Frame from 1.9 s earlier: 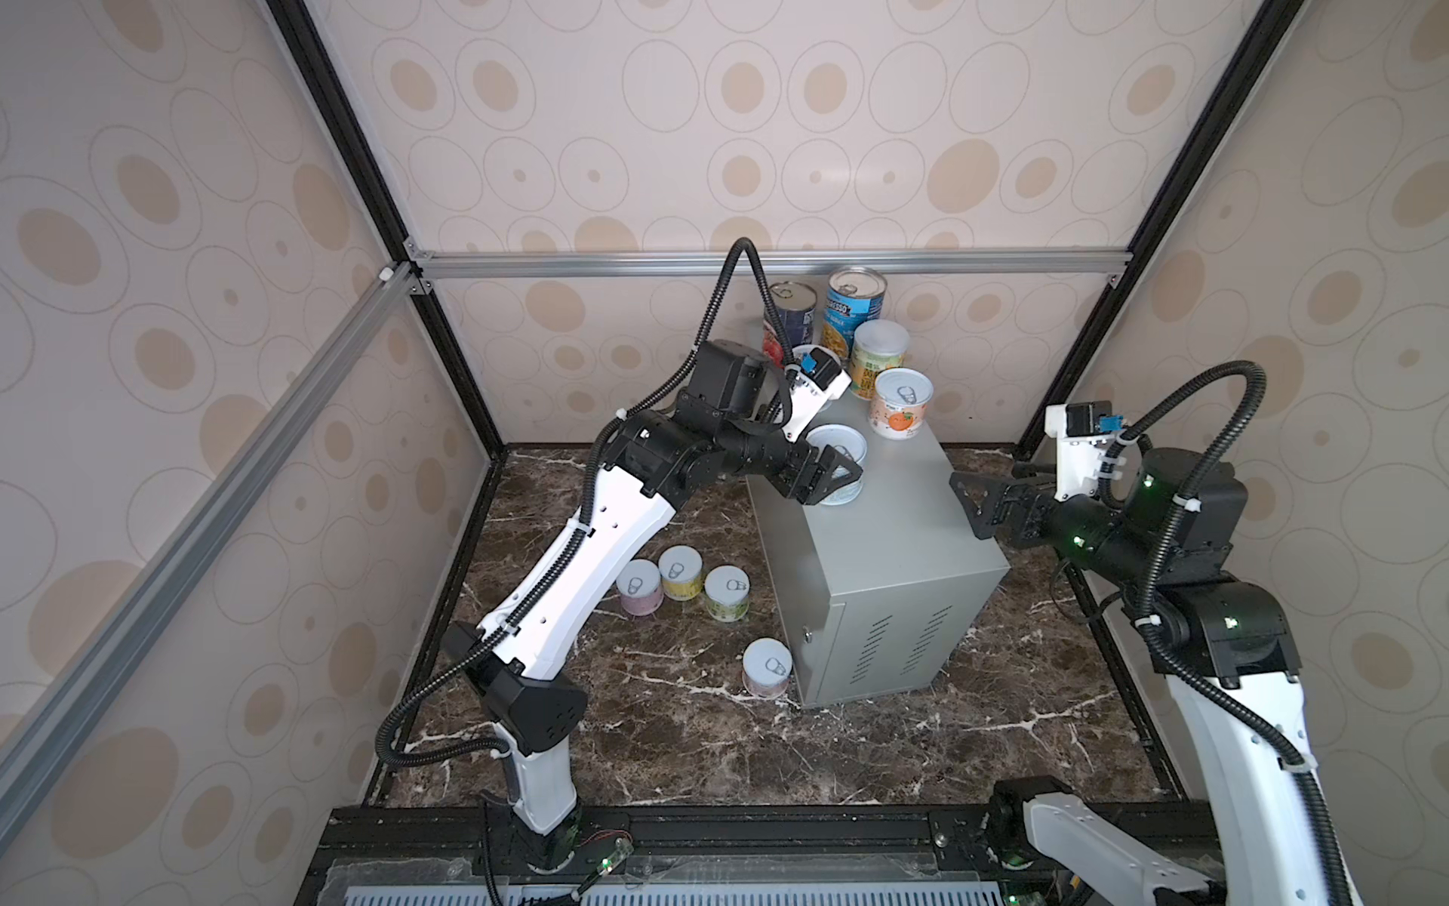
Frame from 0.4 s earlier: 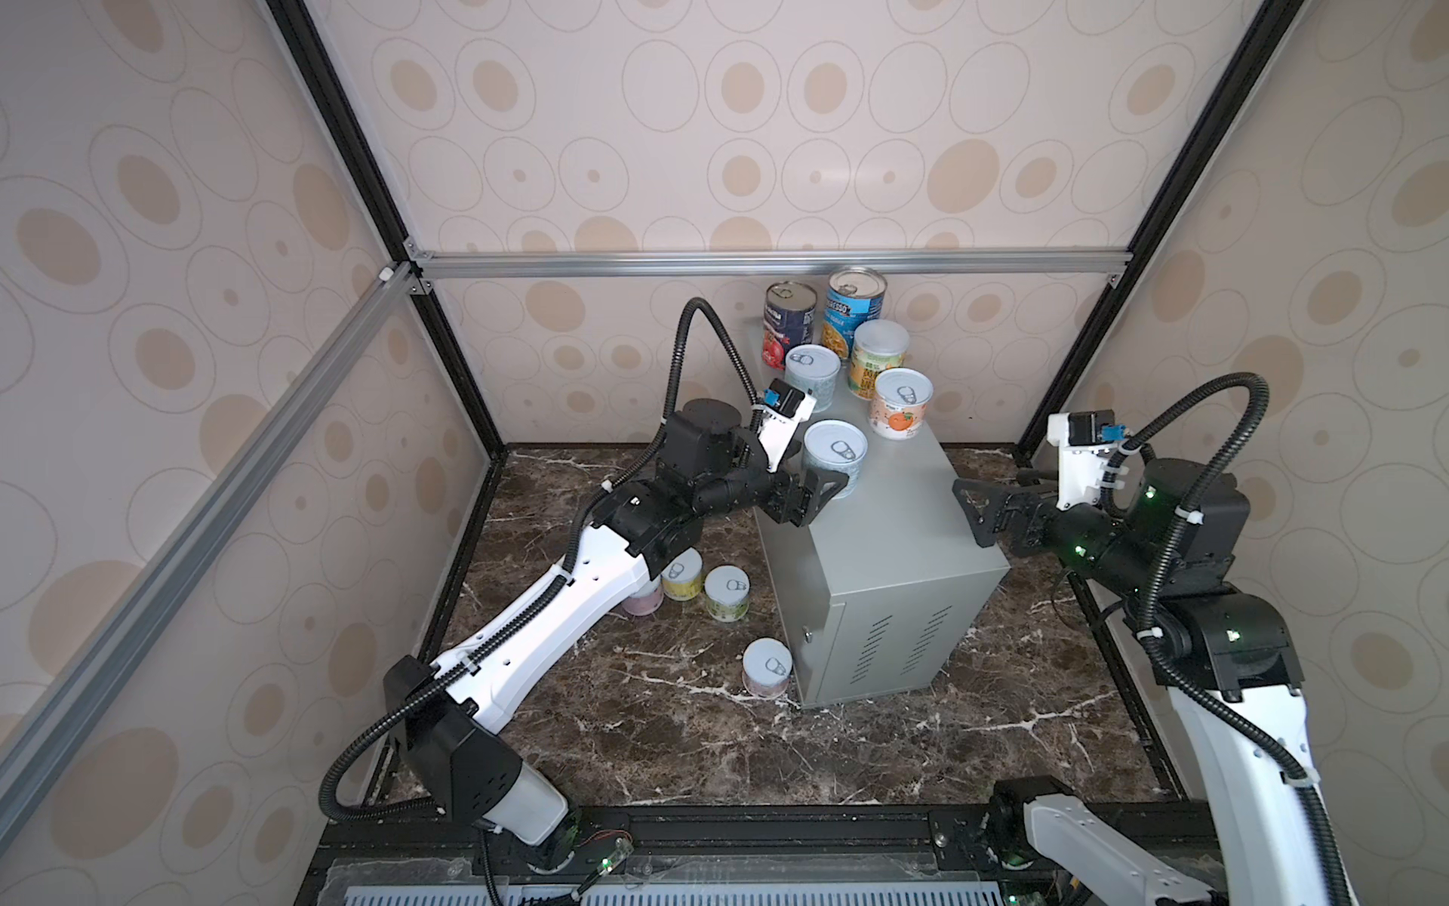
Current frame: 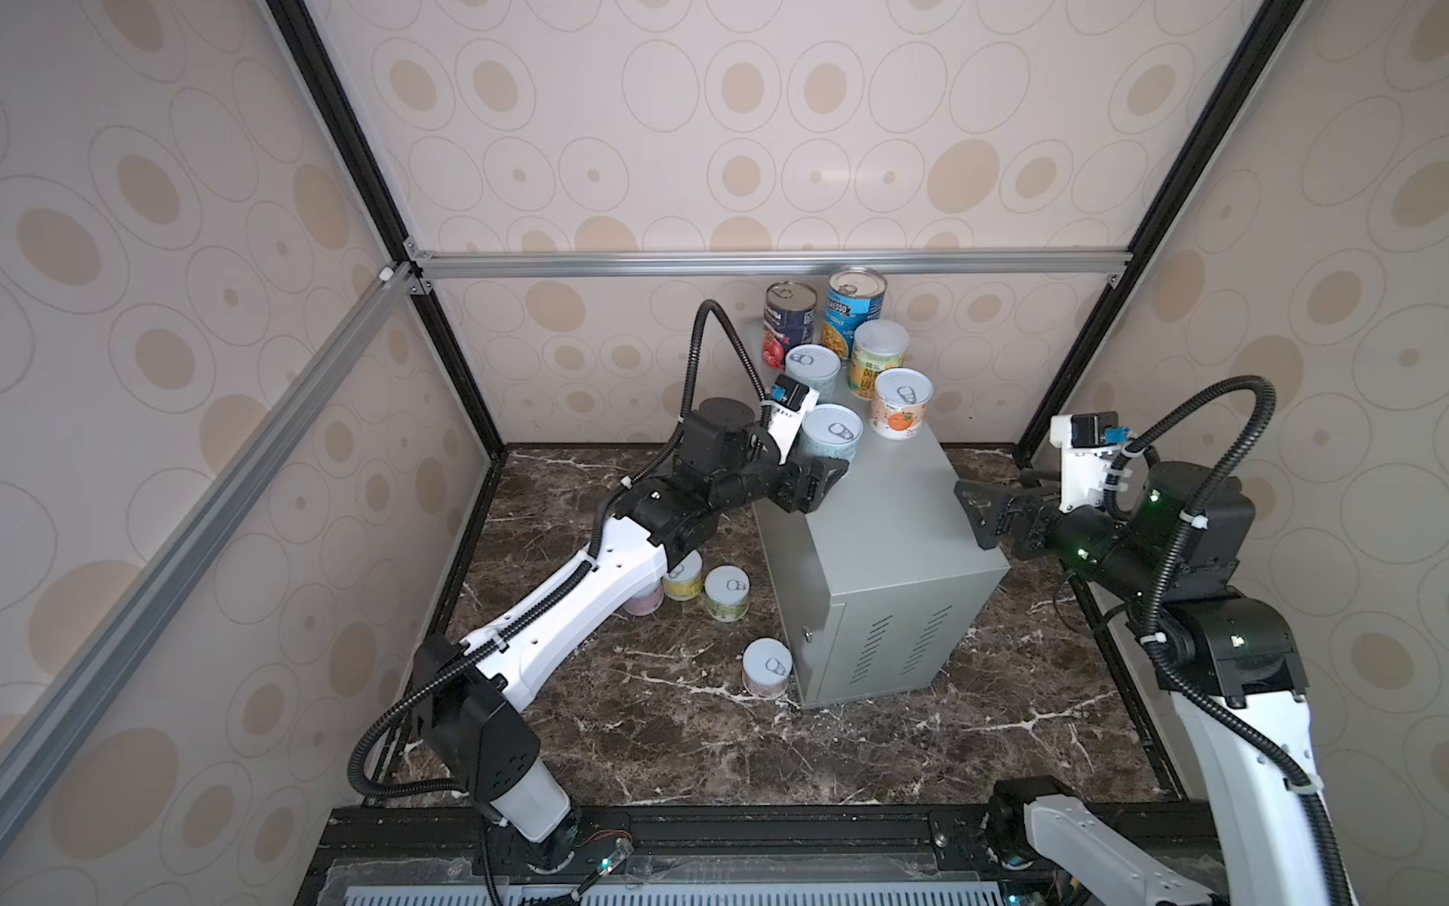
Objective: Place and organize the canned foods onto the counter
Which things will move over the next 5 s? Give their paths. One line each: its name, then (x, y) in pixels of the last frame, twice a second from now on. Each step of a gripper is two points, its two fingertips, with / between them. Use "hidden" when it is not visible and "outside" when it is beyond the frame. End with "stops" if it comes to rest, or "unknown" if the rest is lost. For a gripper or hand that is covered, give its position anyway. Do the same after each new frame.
robot's left gripper: (805, 440)/(847, 466) (807, 425)/(846, 447) (807, 419)/(844, 441) (811, 414)/(850, 437) (811, 413)/(853, 438) (785, 428)/(838, 458) (644, 480)/(701, 492) (610, 565)/(662, 556) (610, 594)/(658, 582) stops
robot's right gripper: (957, 483)/(1020, 472) (959, 483)/(1022, 472) (958, 484)/(1021, 473) (955, 486)/(1018, 473) (955, 486)/(1018, 473) (955, 487)/(1018, 473) (950, 489)/(1011, 474) (945, 498)/(1001, 481) (933, 492)/(984, 477) (924, 486)/(973, 472) (923, 486)/(973, 471)

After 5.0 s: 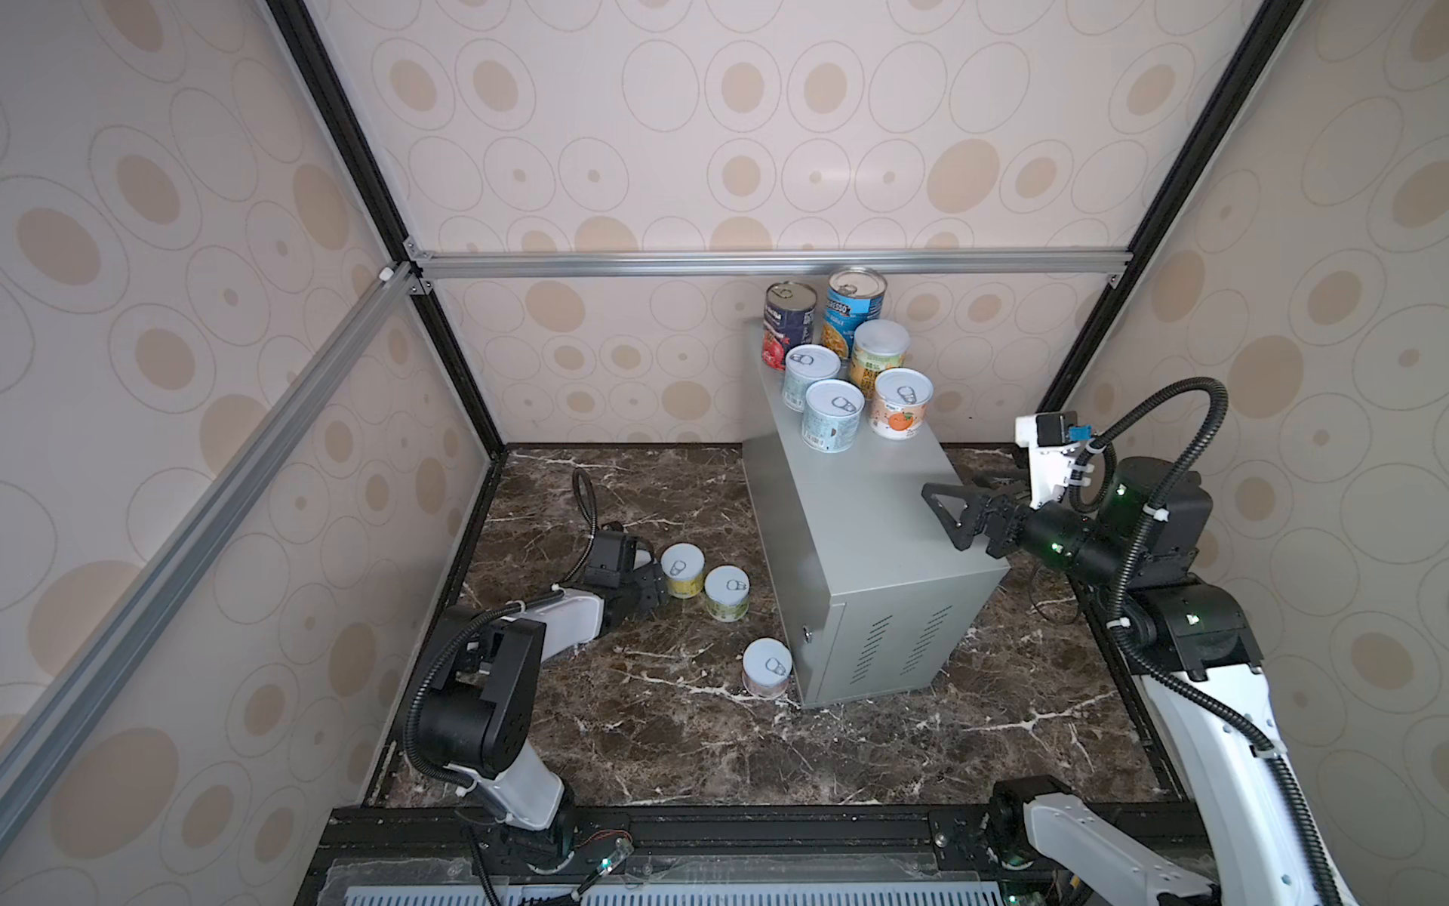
pink can: (643, 578) (643, 573) (643, 568) (642, 565) (632, 552) (646, 521) (684, 496) (740, 492) (799, 492) (858, 492) (876, 491)
robot's left gripper: (621, 591)/(663, 581) (615, 581)/(660, 571) (615, 571)/(656, 562) (615, 568)/(656, 560) (605, 559)/(648, 550) (620, 522)/(665, 524) (666, 480)/(704, 504) (746, 467)/(776, 504) (807, 471)/(841, 507) (851, 471)/(886, 508) (876, 468)/(910, 506)
robot's right gripper: (923, 486)/(973, 471) (919, 488)/(967, 472) (918, 489)/(966, 472) (917, 492)/(965, 474) (915, 494)/(963, 475) (916, 491)/(964, 470) (916, 492)/(964, 472) (924, 500)/(975, 480) (935, 505)/(990, 488) (944, 511)/(1002, 495) (952, 518)/(1012, 502)

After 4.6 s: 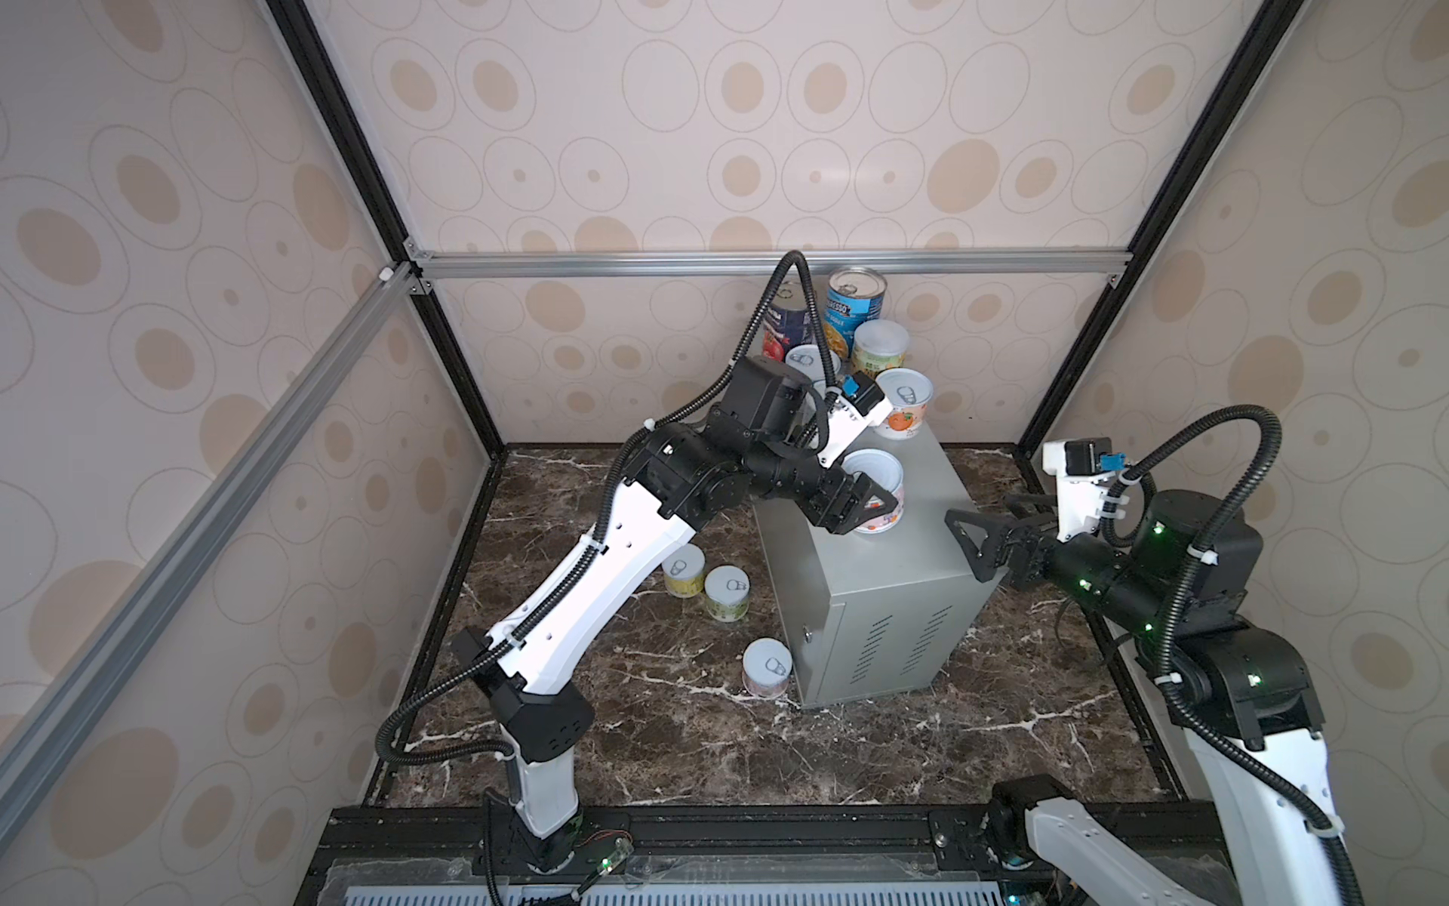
pink can: (869, 492) (878, 490) (886, 489) (893, 484) (900, 478) (912, 468) (933, 447) (923, 442) stops
robot's left gripper: (859, 469)/(893, 506) (878, 467)/(912, 505) (861, 465)/(904, 516) (697, 430)/(751, 468) (656, 444)/(711, 474) (654, 454)/(708, 484) (653, 463)/(707, 492) (653, 463)/(706, 492) (653, 463)/(706, 492) (649, 479)/(702, 501) (641, 537)/(694, 543)
robot's right gripper: (947, 512)/(1005, 496) (952, 519)/(1013, 503) (926, 529)/(978, 505) (880, 518)/(934, 490) (861, 490)/(912, 470) (893, 466)/(941, 455) (907, 444)/(951, 434) (900, 441)/(947, 429) (899, 443)/(951, 430) (911, 438)/(975, 422) (972, 445)/(1050, 432)

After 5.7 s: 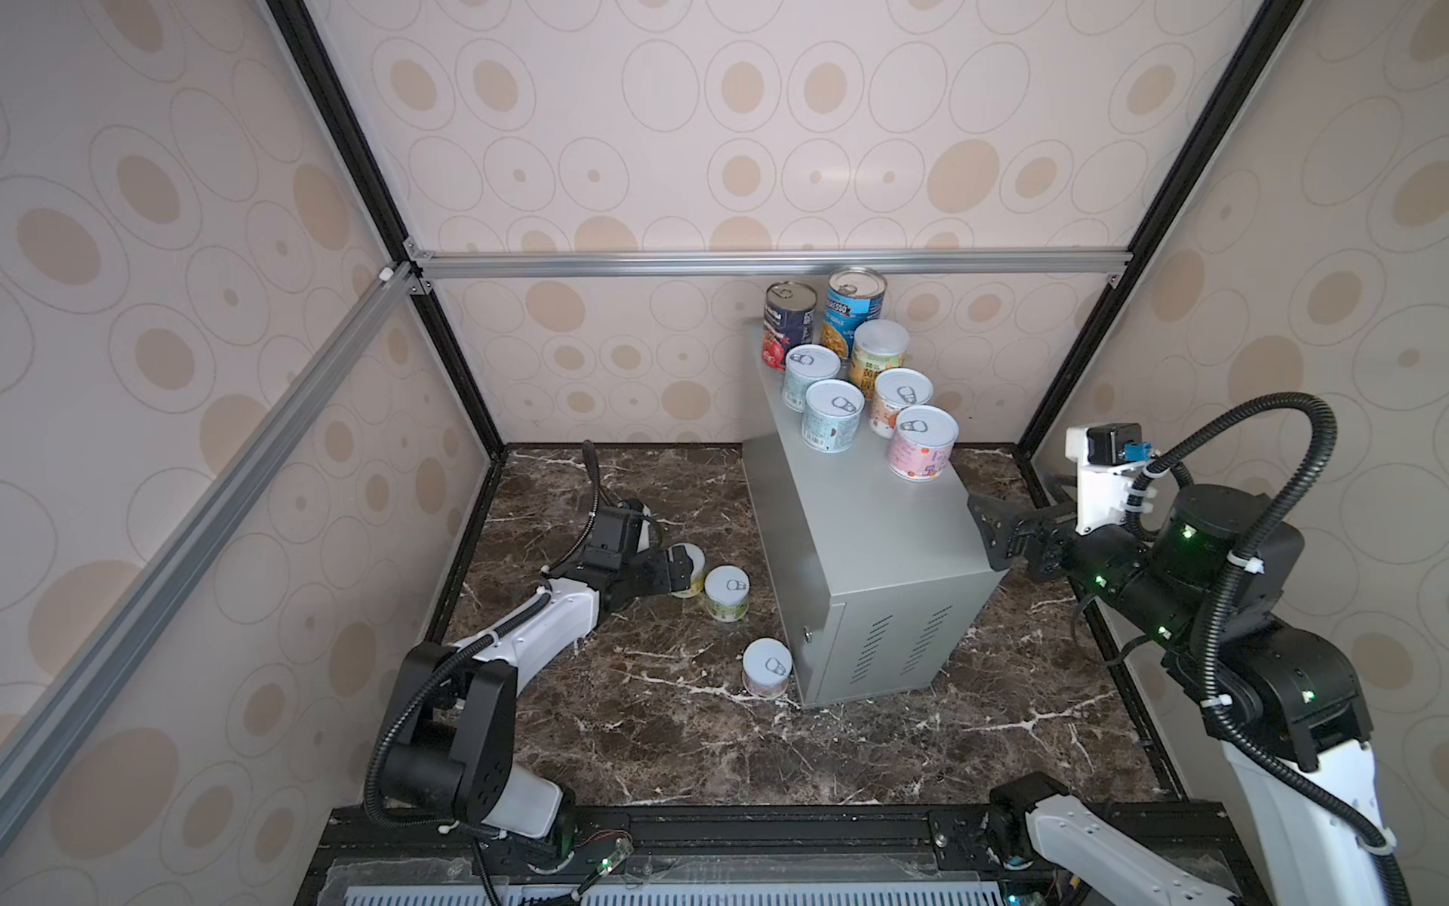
yellow can: (681, 571) (681, 571) (681, 571) (678, 572) (673, 574) (682, 556) (710, 507) (753, 475) (823, 486) (853, 486) (856, 487)
robot's left gripper: (640, 572)/(690, 564) (645, 557)/(695, 549) (658, 555)/(708, 549) (652, 559)/(699, 555) (655, 562)/(695, 560) (645, 558)/(685, 559) (663, 482)/(706, 492) (741, 445)/(780, 472) (818, 462)/(856, 493) (844, 458)/(882, 491) (854, 467)/(896, 502)
robot's right gripper: (969, 494)/(1043, 476) (971, 505)/(1047, 489) (978, 509)/(1055, 494) (986, 505)/(1064, 495) (1001, 500)/(1084, 499) stops

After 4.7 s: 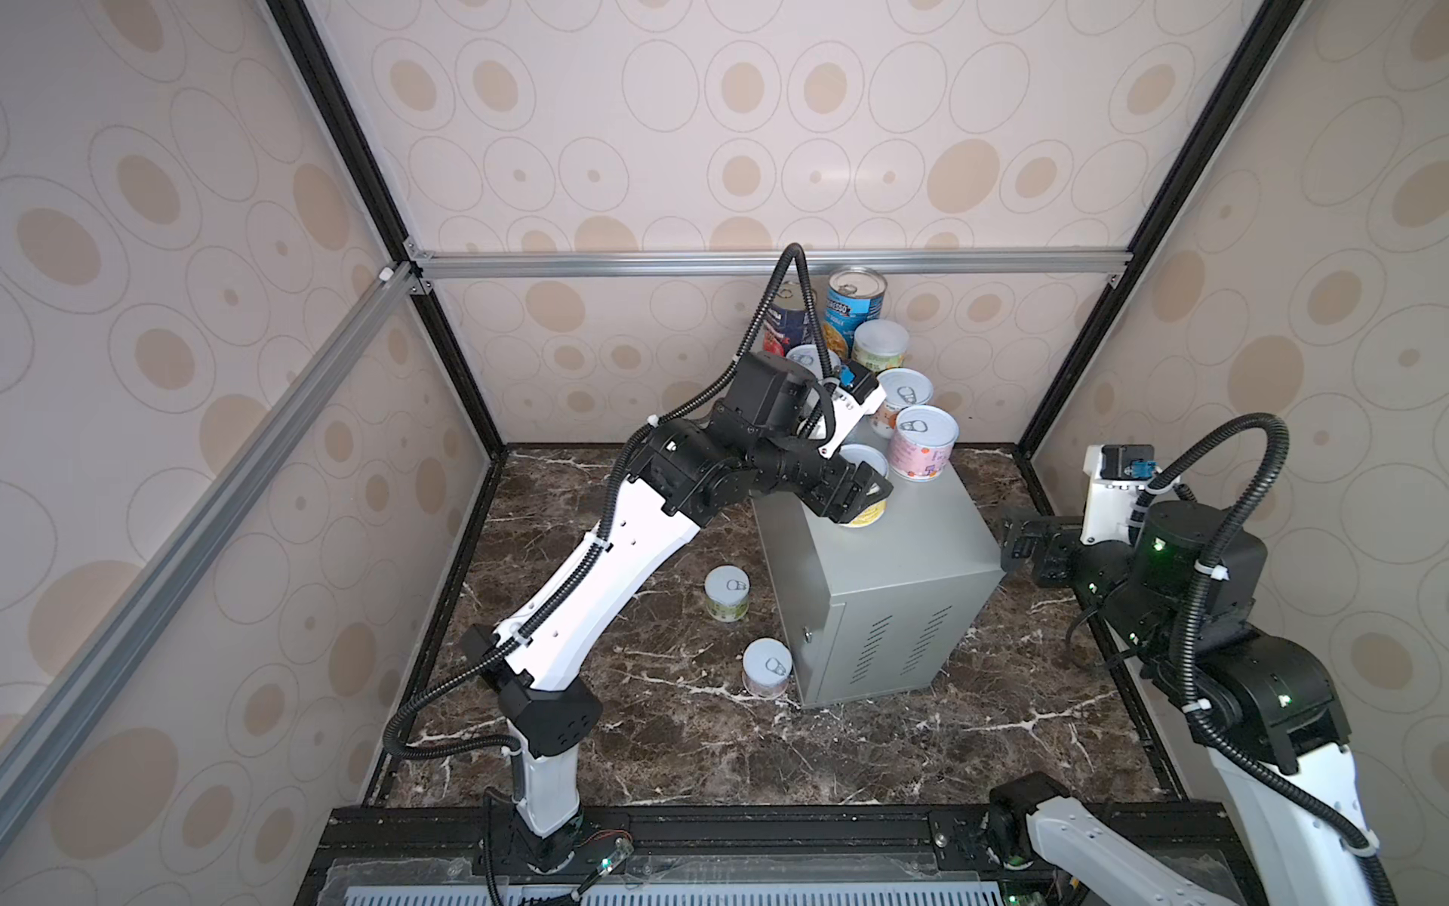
robot's left gripper: (849, 457)/(890, 492) (852, 468)/(896, 506) (804, 485)/(854, 536) (772, 496)/(823, 546) (757, 499)/(809, 545) (706, 496)/(763, 522) (719, 495)/(774, 517) (716, 478)/(772, 501) (721, 478)/(774, 511) (734, 478)/(781, 509) (755, 471)/(798, 499)
robot's right gripper: (1001, 504)/(1084, 504) (1000, 504)/(1083, 504) (999, 498)/(1081, 502) (1001, 502)/(1076, 513) (988, 504)/(1058, 514) (959, 518)/(1018, 523) (928, 540)/(981, 540) (912, 541)/(970, 539) (897, 552)/(955, 544) (927, 521)/(996, 507) (945, 486)/(1022, 473)

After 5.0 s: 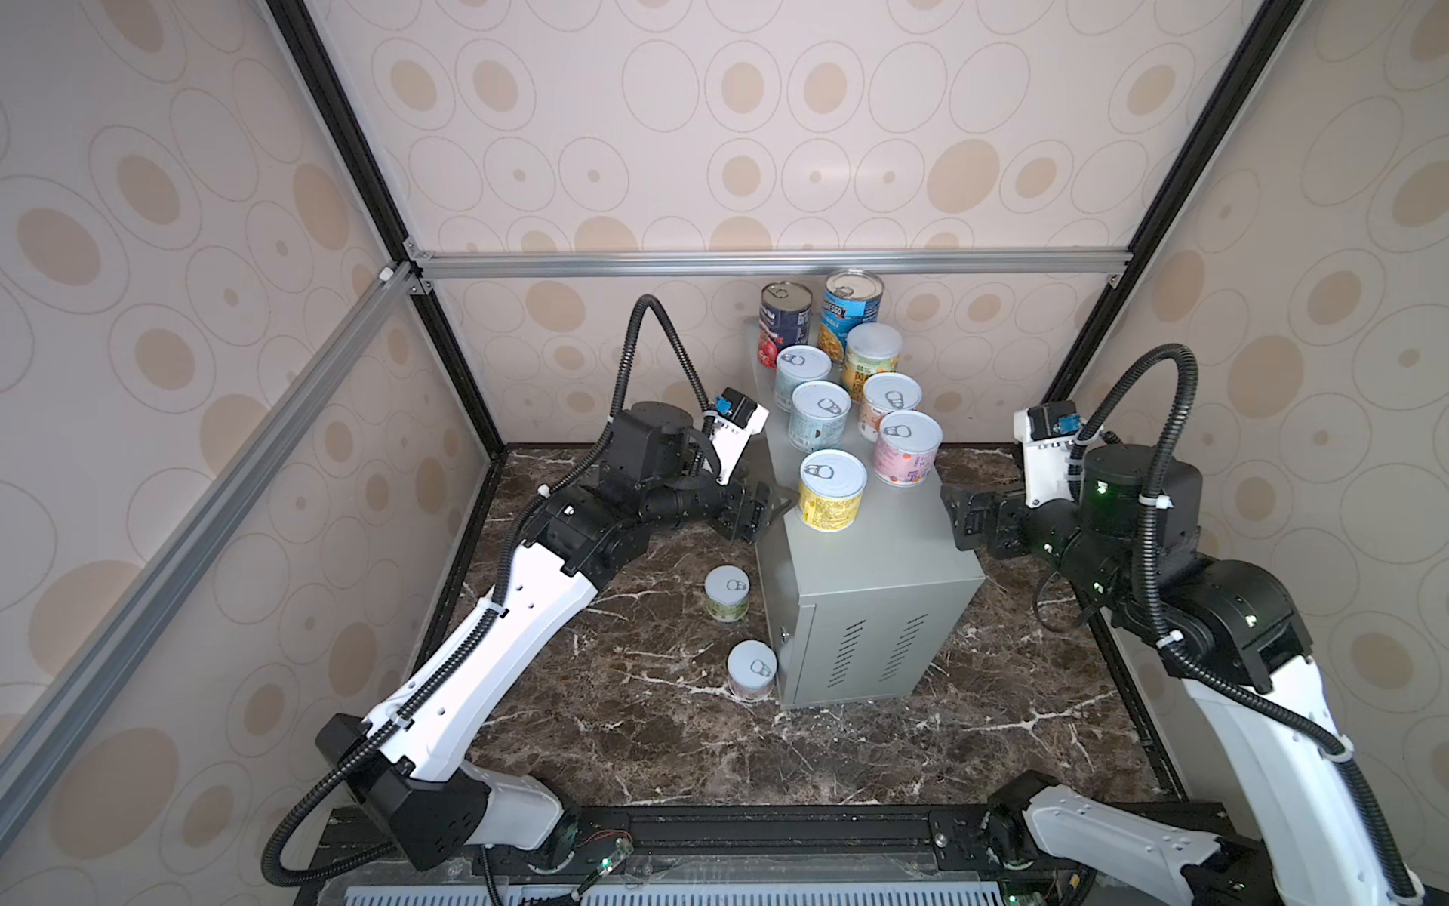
robot's left gripper: (755, 470)/(798, 499) (779, 486)/(823, 518) (804, 483)/(852, 515) (810, 470)/(861, 498) (814, 462)/(863, 489) (815, 457)/(864, 484) (797, 470)/(855, 506) (711, 504)/(770, 534) (689, 574)/(744, 588) (702, 580)/(754, 592) (705, 584)/(751, 595)
robot's right gripper: (945, 486)/(1022, 473) (946, 486)/(1021, 475) (941, 485)/(1016, 474) (941, 487)/(1014, 475) (944, 488)/(1017, 477) (946, 492)/(1020, 481) (940, 494)/(1012, 480) (930, 499)/(999, 480) (927, 523)/(992, 500) stops

